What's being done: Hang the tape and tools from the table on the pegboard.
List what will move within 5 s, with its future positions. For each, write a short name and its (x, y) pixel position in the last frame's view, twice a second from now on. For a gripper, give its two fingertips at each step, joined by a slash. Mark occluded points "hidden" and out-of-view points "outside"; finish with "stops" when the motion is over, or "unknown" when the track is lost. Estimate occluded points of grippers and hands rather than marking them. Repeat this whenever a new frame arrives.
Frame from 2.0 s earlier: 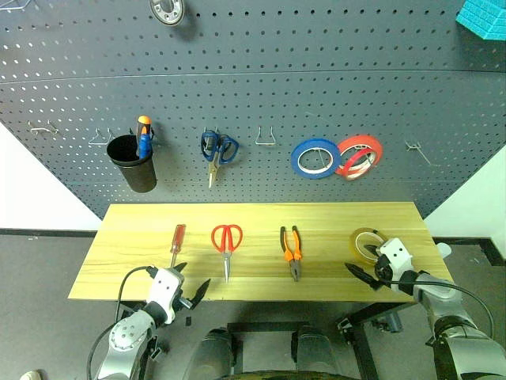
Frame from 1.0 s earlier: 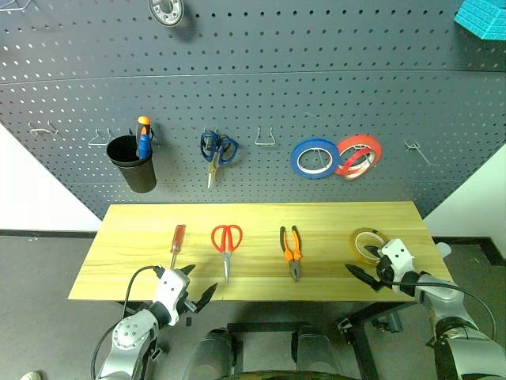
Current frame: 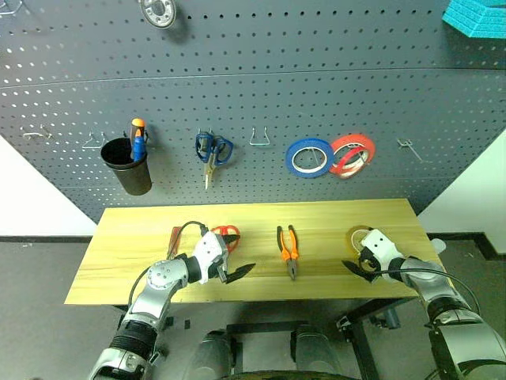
yellow tape roll: (366, 244) (361, 241) (361, 241) (363, 233) (373, 206) (383, 180) (383, 162) (388, 160) (393, 157) (403, 158) (400, 157)
orange and black pliers: (289, 251) (285, 250) (285, 250) (286, 250) (283, 250) (281, 250) (278, 249) (279, 249) stops
red-handled scissors: (225, 248) (221, 249) (221, 249) (221, 249) (219, 249) (216, 249) (213, 249) (214, 249) (214, 249) (217, 246) (217, 245)
red-handled screwdriver: (172, 252) (168, 255) (168, 255) (169, 254) (166, 256) (162, 258) (160, 260) (161, 259) (162, 258) (165, 253) (164, 253)
left gripper: (240, 236)/(256, 264) (257, 243)/(269, 274) (257, 241)/(270, 273) (255, 241)/(269, 273) (265, 220)/(282, 251) (275, 198)/(295, 230) (281, 179)/(304, 211) (246, 205)/(268, 233) (211, 232)/(232, 255) (195, 236)/(214, 256) (194, 238)/(214, 259)
right gripper: (342, 260)/(361, 244) (345, 265)/(358, 248) (353, 258)/(360, 246) (353, 251)/(357, 245) (361, 226)/(366, 219) (370, 200)/(374, 194) (368, 184)/(373, 177) (332, 218)/(343, 203) (296, 253)/(312, 230) (270, 249)/(283, 227) (270, 250)/(286, 240)

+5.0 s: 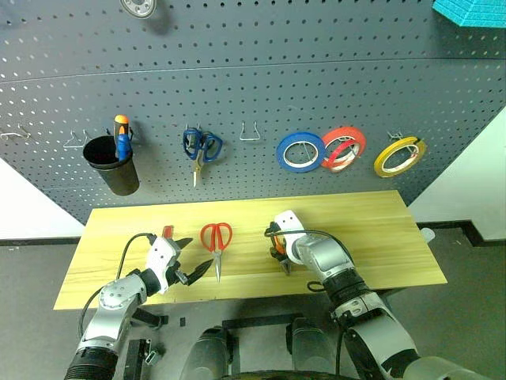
yellow tape roll: (400, 157) (395, 156) (394, 155) (393, 154) (393, 152) (387, 151) (385, 150) (389, 150) (399, 152) stops
orange and black pliers: (282, 248) (280, 244) (254, 188) (229, 132) (220, 93) (227, 100) (235, 119) (240, 122) (249, 120) stops
red-handled scissors: (217, 245) (216, 245) (215, 245) (213, 245) (211, 245) (210, 245) (210, 245) (210, 245) (214, 242) (214, 240) (213, 236)
left gripper: (194, 238)/(214, 259) (190, 238)/(211, 258) (177, 213)/(204, 232) (165, 188)/(197, 205) (163, 176)/(197, 193) (168, 184)/(202, 200) (173, 186)/(206, 203) (171, 208)/(203, 218) (195, 243)/(218, 246) (204, 247)/(221, 249) (207, 248)/(213, 249)
right gripper: (270, 250)/(286, 240) (276, 249)/(285, 245) (250, 200)/(263, 189) (224, 150)/(241, 133) (213, 114)/(233, 97) (218, 115)/(239, 98) (222, 131)/(244, 103) (245, 185)/(259, 143) (287, 264)/(281, 224) (290, 269)/(286, 231) (288, 265)/(285, 228)

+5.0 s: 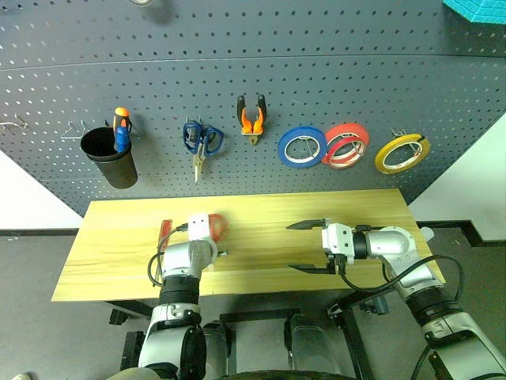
yellow tape roll: (402, 154) (397, 153) (395, 152) (400, 154) (398, 151) (388, 151) stops
orange and black pliers: (252, 120) (251, 120) (251, 120) (252, 120) (248, 120) (243, 121) stops
red-handled scissors: (213, 236) (208, 233) (178, 208) (160, 154) (183, 158) (188, 156) (189, 155) (182, 157) (179, 156) stops
red-handled screwdriver: (162, 248) (161, 248) (161, 248) (162, 248) (161, 249) (157, 251) (156, 251) (145, 228) (122, 171) (71, 82) (66, 97)
left gripper: (207, 248)/(213, 249) (206, 245)/(212, 245) (174, 219)/(179, 220) (164, 173)/(170, 174) (164, 175)/(182, 180) (149, 228)/(168, 226) (148, 242)/(161, 244) (142, 223)/(150, 224) (118, 171)/(128, 172) (70, 89)/(84, 91) (46, 72)/(73, 79)
right gripper: (288, 265)/(285, 228) (285, 264)/(284, 226) (279, 230)/(284, 189) (273, 214)/(277, 169) (274, 220)/(277, 177) (280, 247)/(282, 206) (288, 274)/(287, 236) (285, 263)/(285, 224) (280, 239)/(280, 195) (274, 219)/(275, 173) (274, 220)/(277, 175)

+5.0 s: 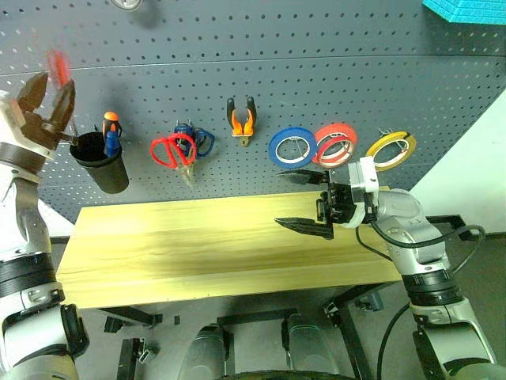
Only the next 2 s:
red-handled scissors: (176, 156) (183, 155) (180, 156) (182, 160) (186, 161)
red-handled screwdriver: (66, 97) (108, 154) (113, 152) (113, 156) (114, 159)
left gripper: (46, 72)/(73, 79) (69, 117)/(108, 132) (134, 241)/(163, 258) (148, 279)/(174, 296) (154, 279)/(179, 297)
right gripper: (274, 220)/(277, 175) (285, 229)/(286, 187) (323, 259)/(331, 227) (351, 270)/(366, 246) (355, 269)/(370, 246)

